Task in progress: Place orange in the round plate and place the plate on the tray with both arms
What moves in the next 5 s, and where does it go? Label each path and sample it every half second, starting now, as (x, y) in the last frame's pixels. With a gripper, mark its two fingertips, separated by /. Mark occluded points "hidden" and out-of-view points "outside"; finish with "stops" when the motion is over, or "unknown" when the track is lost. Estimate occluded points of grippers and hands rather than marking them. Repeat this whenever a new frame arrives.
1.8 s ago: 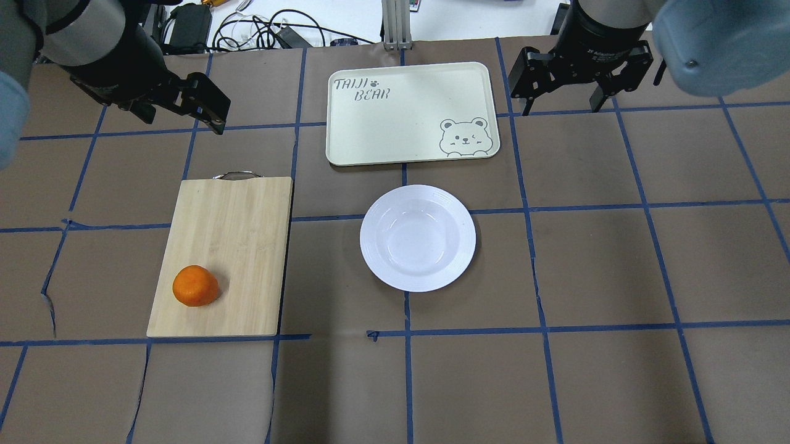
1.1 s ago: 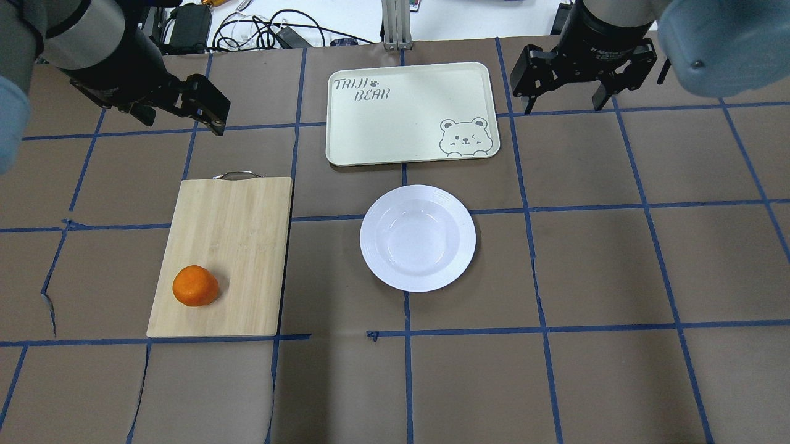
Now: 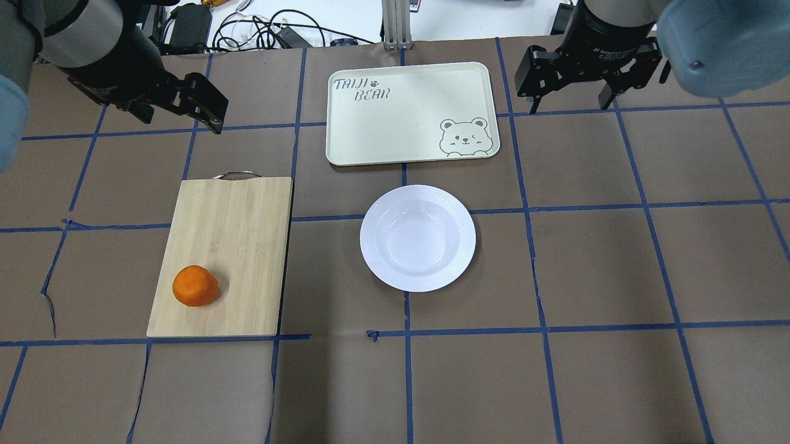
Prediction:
orange: (195, 286) (195, 286) (195, 286) (195, 286) (195, 286) (195, 286) (195, 286) (197, 277) (225, 242) (319, 230) (397, 235)
robot's left gripper: (152, 118)/(217, 127) (156, 138)/(218, 145) (161, 215)/(215, 217) (157, 266)/(209, 272) (154, 282)/(203, 285) (171, 295)/(218, 295) (173, 292)/(219, 292) (180, 290)/(218, 290) (209, 249)/(245, 245) (310, 239)/(344, 228) (383, 243)/(416, 229)

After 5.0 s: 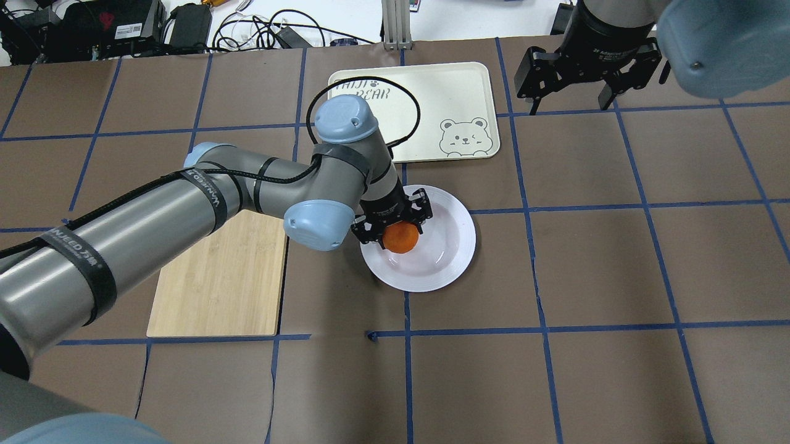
orange: (399, 236) (413, 234) (417, 229) (417, 229) (417, 229) (417, 229) (417, 229) (417, 229) (412, 230) (408, 229) (408, 216)
robot's left gripper: (383, 243)/(416, 229) (399, 243)/(432, 229) (375, 212)/(418, 193) (308, 183)/(358, 168) (268, 172)/(326, 161) (244, 187)/(309, 178) (199, 183)/(267, 173) (201, 193)/(269, 183) (199, 193)/(266, 187) (197, 189)/(264, 182) (198, 187)/(265, 181)
robot's right gripper: (533, 109)/(598, 106) (533, 110)/(598, 106) (527, 109)/(591, 107) (500, 124)/(557, 125) (467, 164)/(514, 168) (443, 209)/(483, 215) (441, 227)/(479, 233) (441, 242)/(479, 248) (443, 245)/(469, 249) (443, 238)/(455, 241) (447, 226)/(450, 227)

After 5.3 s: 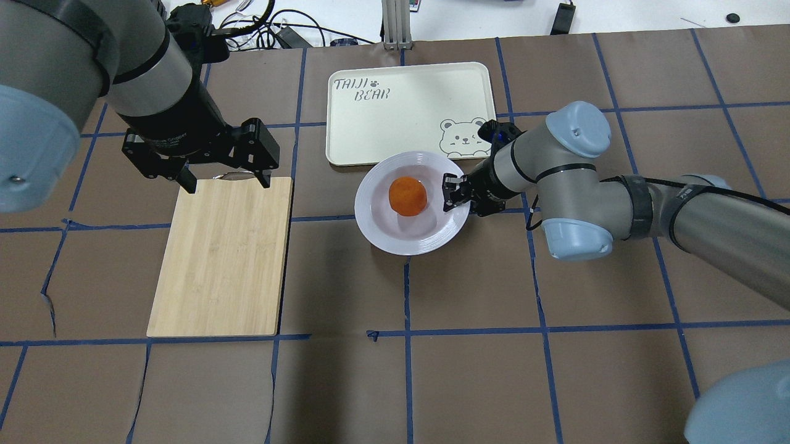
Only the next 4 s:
orange: (407, 196) (416, 138) (413, 103) stops
white round plate: (412, 203) (420, 145) (418, 108) stops
robot's left gripper: (197, 187)/(264, 181) (196, 187)/(264, 181) (196, 185)/(263, 179) (195, 185)/(262, 179) (187, 184)/(254, 176) stops
robot's right gripper: (447, 207)/(450, 208) (455, 147)/(458, 149) (448, 112)/(451, 113) (441, 113)/(445, 116) (449, 101)/(467, 111) (475, 79)/(514, 89) (506, 81)/(558, 86) (524, 76)/(583, 80) (526, 74)/(585, 78)

